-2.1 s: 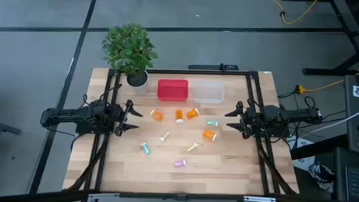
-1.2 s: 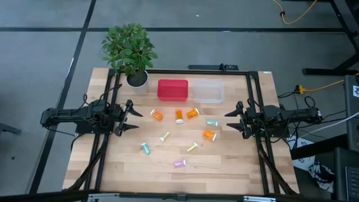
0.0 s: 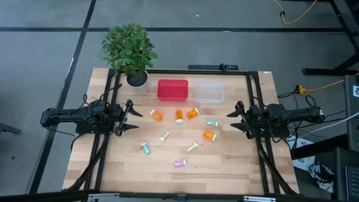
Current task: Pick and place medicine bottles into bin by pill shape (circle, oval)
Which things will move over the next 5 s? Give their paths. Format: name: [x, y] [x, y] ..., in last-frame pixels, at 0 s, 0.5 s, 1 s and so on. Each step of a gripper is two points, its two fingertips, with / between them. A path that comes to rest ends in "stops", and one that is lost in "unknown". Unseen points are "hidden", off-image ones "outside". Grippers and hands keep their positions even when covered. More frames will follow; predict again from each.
robot's left gripper: [143, 117]/[139, 127] [142, 115]/[139, 126] [136, 109]/[134, 121] [134, 91]/[136, 101] [136, 88]/[140, 95] [141, 95]/[143, 104] [145, 98]/[147, 108] [147, 102]/[149, 112] [146, 103]/[148, 112] [145, 105]/[148, 114] [146, 108]/[147, 118]
robot's right gripper: [230, 124]/[227, 116] [223, 120]/[221, 111] [230, 112]/[230, 103] [228, 96]/[232, 89] [219, 103]/[222, 97] [210, 107]/[214, 101] [213, 120]/[216, 114] [215, 123]/[216, 115] [213, 124]/[214, 117] stops

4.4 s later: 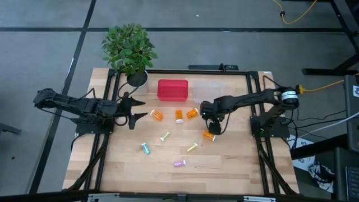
robot's right gripper: [212, 127]/[214, 119] [212, 126]/[213, 118] [211, 124]/[213, 119] [211, 122]/[212, 119] [209, 119]/[211, 116] [201, 102]/[203, 98] [205, 92]/[207, 90] [207, 90]/[211, 87] [217, 95]/[222, 90] [202, 126]/[204, 118] [192, 149]/[191, 141]

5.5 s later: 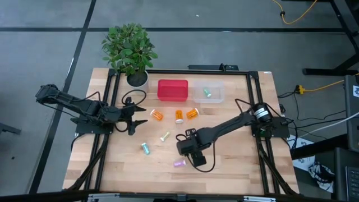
robot's right gripper: [193, 154]/[191, 147] [193, 152]/[192, 145] [196, 136]/[196, 133] [203, 104]/[203, 101] [207, 90]/[209, 86] [208, 87]/[210, 84] [204, 86]/[206, 83] [203, 87]/[207, 82] [188, 114]/[190, 107] [170, 136]/[169, 128] [165, 138]/[164, 130]

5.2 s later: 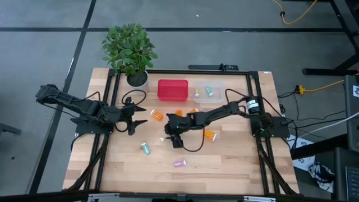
slim pale green bottle: [165, 136] [165, 137] [165, 137] [175, 125] [188, 109] [202, 94] hidden hidden hidden hidden [202, 99]
robot's right gripper: [166, 139]/[165, 131] [168, 140]/[167, 133] [167, 139]/[167, 133] [167, 137]/[167, 134] [177, 118]/[178, 115] [203, 97]/[206, 94] [205, 94]/[209, 92] [204, 93]/[210, 90] [198, 98]/[204, 94] [182, 125]/[184, 117] [188, 159]/[186, 151]

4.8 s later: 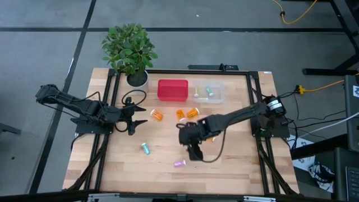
purple bottle: [179, 163] [179, 163] [179, 163] [175, 159] [172, 155] [172, 149] [177, 135] [182, 121] [185, 113] hidden hidden
robot's right gripper: [187, 152]/[186, 144] [186, 164]/[183, 156] [185, 168]/[182, 160] [180, 163]/[178, 156] [175, 156]/[173, 149] [172, 159]/[171, 151] [172, 153]/[171, 146] [174, 136]/[174, 134] [204, 98]/[207, 96] [210, 90]/[214, 87] [200, 95]/[205, 88]

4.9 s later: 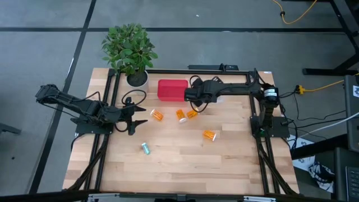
light blue bottle: [145, 149] [145, 149] [147, 148] [150, 146] [151, 145] hidden [153, 147] [154, 147] [156, 146] [167, 137] [177, 129]
robot's left gripper: [146, 111]/[148, 120] [147, 121]/[146, 130] [140, 140]/[141, 148] [139, 147]/[142, 154] [162, 133]/[164, 140] [145, 140]/[147, 149] [143, 144]/[144, 153] [146, 149]/[146, 154] [148, 153]/[148, 156] [165, 142]/[166, 145] [154, 141]/[154, 145]
robot's right gripper: [203, 92]/[210, 86] [194, 119]/[200, 113] [194, 134]/[200, 127] [194, 133]/[200, 126] [193, 130]/[199, 123] [195, 129]/[201, 123] [196, 130]/[202, 123] [196, 131]/[202, 124] [196, 132]/[202, 125] stops

